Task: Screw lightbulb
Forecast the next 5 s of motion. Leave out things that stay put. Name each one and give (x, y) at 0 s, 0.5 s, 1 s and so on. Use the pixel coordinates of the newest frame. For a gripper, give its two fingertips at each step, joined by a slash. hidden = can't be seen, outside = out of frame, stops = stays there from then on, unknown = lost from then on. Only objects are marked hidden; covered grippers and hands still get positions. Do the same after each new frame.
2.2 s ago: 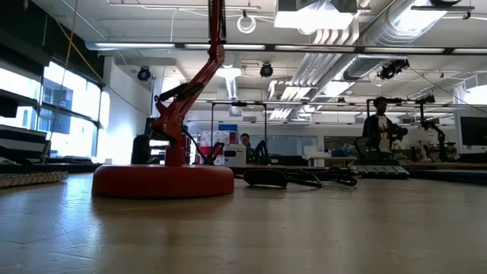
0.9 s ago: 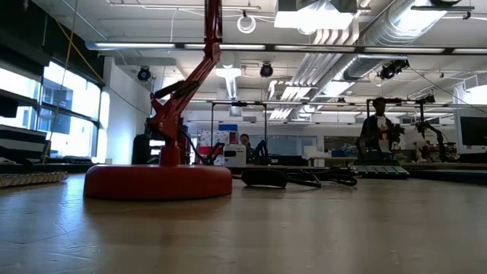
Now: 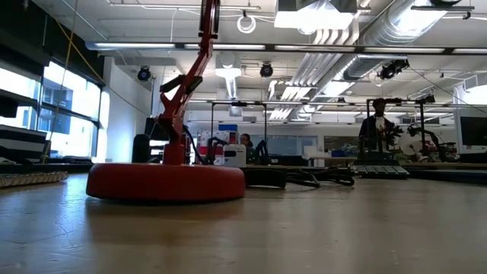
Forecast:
red desk lamp: (173, 129) (179, 129) (188, 130) (195, 131) (197, 131) (198, 132) (198, 132) (198, 132) (198, 132) (188, 132) (174, 132)
black robot gripper: outside outside outside outside outside outside outside (268, 49)/(273, 47) (239, 88)/(244, 86) (201, 99)/(206, 97) (164, 88)/(170, 86)

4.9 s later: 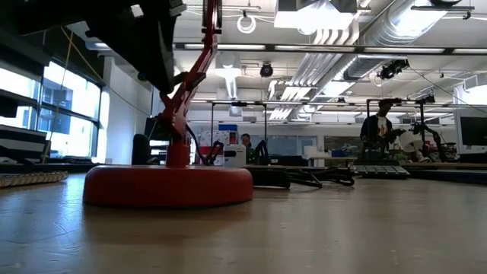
red desk lamp: (176, 132) (166, 131) stops
black robot gripper: (166, 94)/(172, 91) (157, 66)/(164, 63) outside outside outside outside outside outside outside outside outside

